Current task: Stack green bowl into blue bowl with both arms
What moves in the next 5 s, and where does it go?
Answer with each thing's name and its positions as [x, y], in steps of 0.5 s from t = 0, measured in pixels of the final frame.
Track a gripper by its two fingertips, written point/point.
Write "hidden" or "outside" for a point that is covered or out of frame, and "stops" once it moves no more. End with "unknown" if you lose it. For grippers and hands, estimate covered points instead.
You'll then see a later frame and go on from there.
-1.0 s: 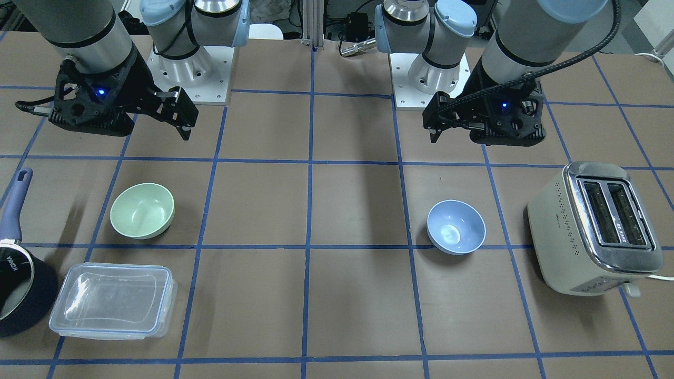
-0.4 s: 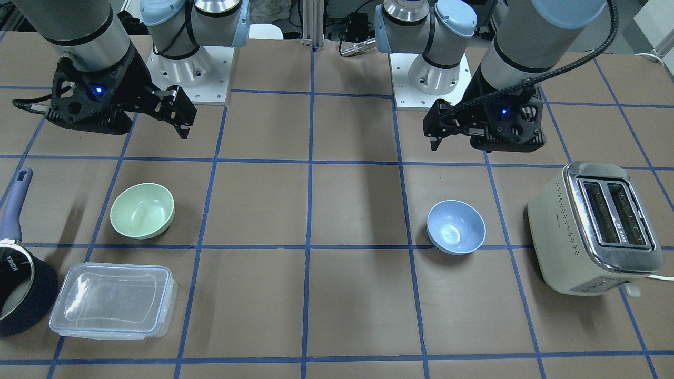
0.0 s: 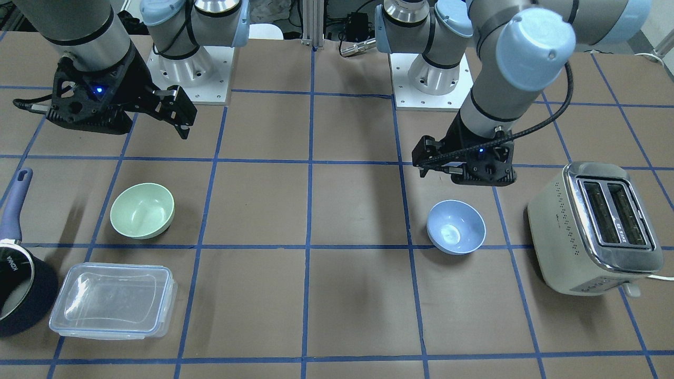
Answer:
blue bowl: [456, 227] [456, 227] [456, 227] [454, 229] [425, 243] [368, 242] [318, 240] [314, 243] [310, 246] stops
green bowl: [142, 211] [142, 211] [142, 211] [142, 211] [142, 211] [134, 211] [135, 213] [181, 221] [227, 229] [268, 235] [295, 238]
robot's left gripper: [467, 175]/[423, 173] [448, 200]/[409, 199] [440, 213]/[405, 213] [437, 227]/[418, 227] [401, 242]/[399, 242] [322, 242]/[320, 242] [289, 243]/[287, 243] [303, 251]/[286, 251] [419, 238]/[372, 234] [481, 178]/[430, 173] [489, 154]/[437, 149]
robot's right gripper: [185, 135]/[133, 129] [166, 146]/[114, 141] [106, 187]/[61, 181] [118, 211]/[81, 206] [133, 211]/[109, 209] [122, 211]/[120, 211] [102, 210]/[100, 210] [107, 216]/[105, 216] [163, 228]/[161, 228] [251, 235]/[249, 235] [278, 234]/[276, 234]

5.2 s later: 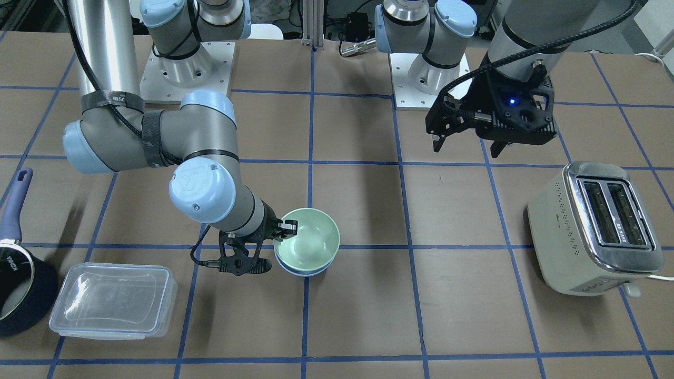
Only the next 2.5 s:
robot's right gripper: [281, 235]/[277, 235] [278, 237]/[247, 235] [220, 198]/[171, 194] [201, 154]/[151, 149] [188, 138]/[136, 131] [187, 133]/[135, 127]

